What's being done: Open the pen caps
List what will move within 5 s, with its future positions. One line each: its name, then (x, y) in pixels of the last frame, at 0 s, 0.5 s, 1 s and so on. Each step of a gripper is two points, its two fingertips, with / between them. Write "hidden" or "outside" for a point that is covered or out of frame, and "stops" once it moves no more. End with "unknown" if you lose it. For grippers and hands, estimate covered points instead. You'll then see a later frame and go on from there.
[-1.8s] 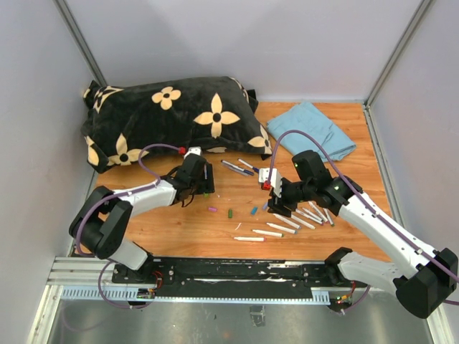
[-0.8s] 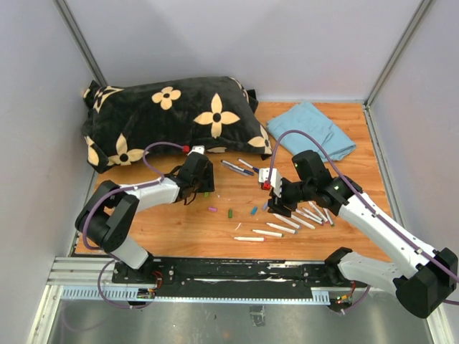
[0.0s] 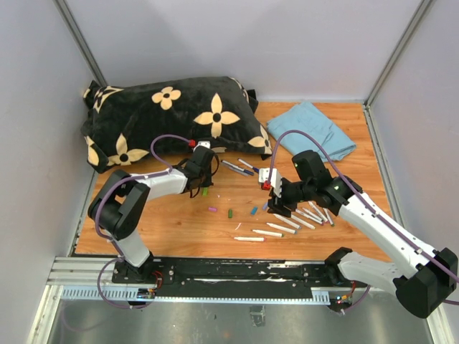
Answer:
white pen body with green end: hidden (204, 175) (216, 174) (240, 195) (248, 206) (251, 207) (263, 211) (264, 194) (263, 198) stops
light green pen cap: (205, 191) (200, 191) (209, 192) (228, 211) (234, 219) (236, 220) (245, 217) (247, 188) stops
robot's left gripper: (206, 180)/(207, 180) (202, 178)/(203, 178) (213, 179)/(214, 179) (236, 201)/(237, 201) (243, 211)/(244, 211) (245, 210)/(247, 211) (230, 194)/(238, 205) (215, 188)/(219, 205) (225, 186)/(228, 200) stops
robot's right gripper: (268, 211)/(269, 196) (266, 215)/(266, 197) (266, 223)/(257, 193) (262, 211)/(249, 193) (257, 205)/(246, 194) (251, 202)/(250, 201) (267, 207)/(266, 205) (268, 198)/(268, 196) (266, 207)/(265, 206) stops

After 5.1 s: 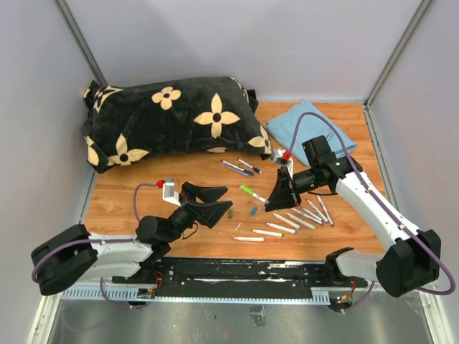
white pen body with green end: (263, 199) (262, 200) (261, 200) (261, 199) (263, 201) (263, 203) (258, 210) (244, 235) (239, 244) (242, 242) (242, 241)
light green pen cap: (247, 189) (246, 189) (244, 188) (244, 188) (248, 189) (234, 172) (209, 154) (204, 183) hidden hidden hidden
robot's left gripper: (227, 188)/(231, 201) (236, 190)/(243, 199) (246, 184)/(251, 190) (250, 185)/(250, 186) (256, 188)/(257, 189) (248, 177)/(248, 178) (214, 149)/(215, 150) (204, 188)/(206, 187) (197, 206)/(198, 205) (196, 214)/(197, 213) (196, 215)/(198, 214)
robot's right gripper: (265, 208)/(265, 206) (264, 208)/(264, 207) (264, 208)/(264, 207) (263, 208)/(263, 206) (264, 212)/(262, 205) (261, 208)/(261, 206) (261, 214)/(261, 213) (247, 240)/(247, 239) (244, 248)/(244, 246) (243, 244)/(243, 240) (243, 245)/(243, 240)

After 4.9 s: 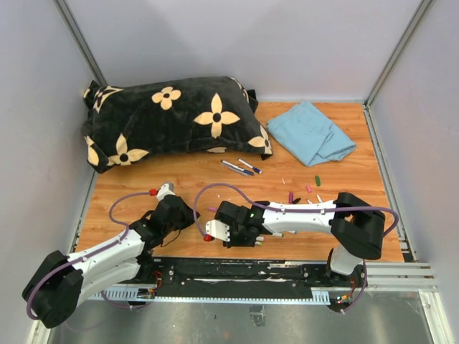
lilac pen body: (236, 170) (236, 170) (236, 170) (236, 170) (236, 170) (236, 170) (236, 170) (236, 170) (234, 171) (229, 173) (224, 175)
robot's left gripper: (196, 214)/(197, 214) (195, 216)/(200, 213) (193, 214)/(202, 210) (203, 199)/(217, 197) (219, 186)/(233, 186) (228, 168)/(240, 165) (230, 168)/(240, 166) (229, 171)/(240, 169) (230, 171)/(241, 169) (230, 171)/(240, 170) (225, 178)/(228, 177)
robot's right gripper: (243, 245)/(243, 240) (243, 246)/(242, 239) (245, 244)/(243, 234) (266, 210)/(267, 194) (270, 205)/(273, 189) stops

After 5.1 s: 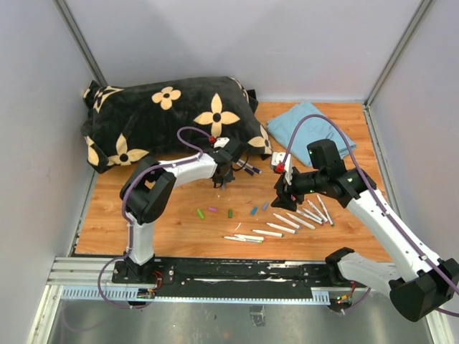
lilac pen body: (223, 176) (215, 176) (214, 173) (230, 180) (243, 183) (250, 182) (252, 183) (256, 193) (257, 197) (258, 199) (260, 200)
translucent lilac pen cap: hidden hidden (214, 159) (229, 164) (241, 167) (248, 166) (251, 168) (252, 178) (252, 183) (253, 184) hidden
robot's left gripper: (222, 180)/(224, 180) (209, 184)/(211, 184) (214, 176)/(216, 176) (232, 184)/(233, 185) (243, 184)/(244, 185) (252, 185)/(253, 185) (253, 184)/(256, 187) (229, 171)/(238, 185) (256, 177)/(263, 186) (261, 181)/(262, 183) (264, 182)/(265, 184)
robot's right gripper: (271, 204)/(274, 188) (270, 207)/(272, 190) (260, 210)/(263, 184) (252, 205)/(255, 181) (249, 205)/(251, 187) (248, 203)/(249, 194) (248, 197)/(248, 195) (253, 204)/(252, 202) (254, 209)/(254, 208) (255, 211)/(255, 208) (255, 208)/(253, 199)

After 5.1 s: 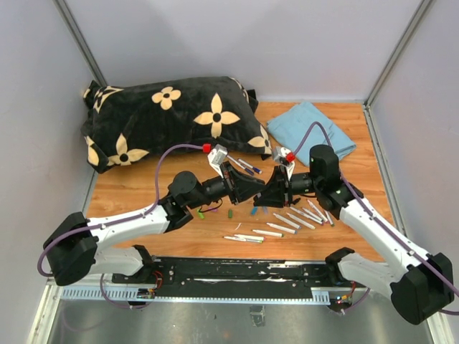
lilac pen body: (261, 200) (259, 203) (251, 212) (235, 233) hidden hidden hidden hidden hidden hidden (229, 242)
robot's left gripper: (264, 183)/(265, 184) (241, 154)/(242, 155) (216, 156)/(217, 157) (189, 200)/(191, 199) (185, 218)/(187, 217) (185, 220)/(187, 219) (186, 220)/(187, 218) (187, 220)/(189, 218) (187, 221)/(192, 217) (187, 220)/(193, 216) (182, 217)/(189, 212)
robot's right gripper: (253, 203)/(253, 200) (251, 199)/(251, 198) (244, 219)/(244, 217) (226, 243)/(226, 240) (226, 246)/(226, 242) (226, 249)/(227, 245) (227, 248)/(228, 244) (228, 245)/(229, 240) (228, 245)/(228, 240) (228, 246)/(229, 242) (228, 247)/(229, 244)

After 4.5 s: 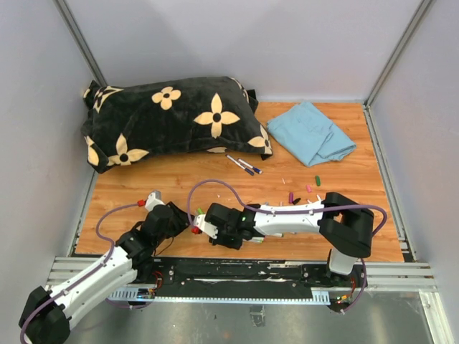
robot's left gripper: (187, 220)/(193, 216) (182, 216)/(188, 211) (180, 214)/(186, 209) (181, 214)/(188, 208) (184, 211)/(192, 206) (198, 194)/(209, 192) (195, 187)/(210, 189) (189, 190)/(205, 193) stops
robot's right gripper: (228, 246)/(229, 242) (228, 247)/(229, 245) (228, 245)/(230, 241) (226, 246)/(230, 239) (224, 244)/(228, 228) (256, 200)/(262, 175) (247, 175)/(253, 161) (251, 169)/(257, 155) (253, 169)/(260, 155) (254, 162)/(257, 156) (251, 166)/(255, 160)

